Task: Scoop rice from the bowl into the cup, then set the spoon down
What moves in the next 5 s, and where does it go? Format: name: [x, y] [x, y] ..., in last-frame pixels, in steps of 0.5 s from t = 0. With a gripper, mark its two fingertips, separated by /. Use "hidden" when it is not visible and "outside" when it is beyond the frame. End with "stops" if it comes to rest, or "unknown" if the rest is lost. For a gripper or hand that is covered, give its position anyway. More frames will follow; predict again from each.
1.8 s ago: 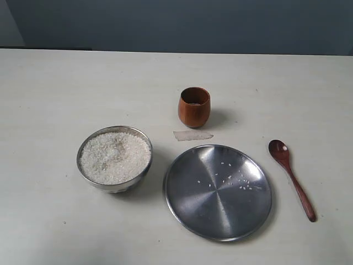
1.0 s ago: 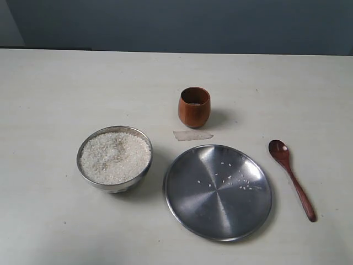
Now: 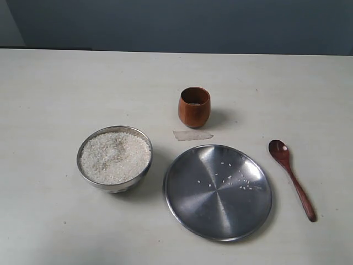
dark red wooden spoon: [292, 180] [292, 180] [292, 180] [292, 180] [292, 180] [292, 180] [292, 180] [291, 175] [284, 149] [277, 124] [263, 104]
black robot gripper: outside outside outside outside [295, 180]/[306, 168] [295, 186]/[306, 176] [295, 192]/[305, 184] [295, 192]/[303, 185] [291, 166]/[298, 160] [288, 140]/[294, 134] [276, 119]/[281, 114]

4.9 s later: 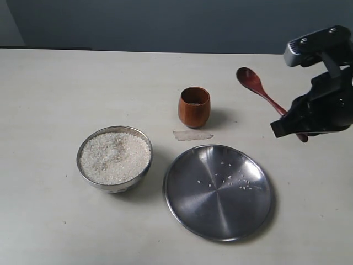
dark red wooden spoon: [272, 103] [229, 108] [185, 114] hidden hidden hidden hidden hidden hidden [137, 144] [161, 112]
black robot gripper: [285, 119]/[290, 114] [241, 119]/[245, 113] [197, 119]/[199, 112] [152, 134]/[154, 128] [151, 138]/[153, 131] [144, 157]/[146, 151] [142, 165]/[144, 158] [142, 165]/[145, 158] [145, 163]/[148, 157] [147, 154]/[151, 149] [172, 124]/[176, 119]

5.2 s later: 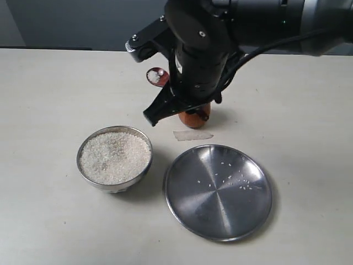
dark red wooden spoon: [178, 94] [200, 96] [223, 98] [224, 98] [220, 98] [226, 95] [225, 93] [221, 92] [218, 91] [213, 97] [217, 120]
black robot gripper: [188, 108]/[192, 102] [210, 108]/[214, 102] [231, 108]/[235, 102] [233, 107]/[236, 101] [229, 106]/[232, 100] [236, 103]/[238, 97] [236, 100]/[238, 95] [231, 98]/[233, 93] [228, 98]/[230, 92] [223, 106]/[226, 100] [227, 132]/[231, 127]

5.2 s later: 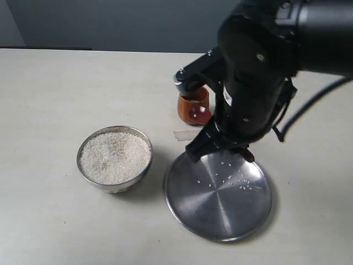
dark red wooden spoon: [222, 134] [227, 183] [216, 190] stops
black robot gripper: [232, 147]/[236, 141] [236, 199]/[242, 194] [223, 206]/[230, 202] [221, 206]/[233, 198] [225, 184]/[237, 174] [277, 158]/[289, 146] outside outside outside outside outside

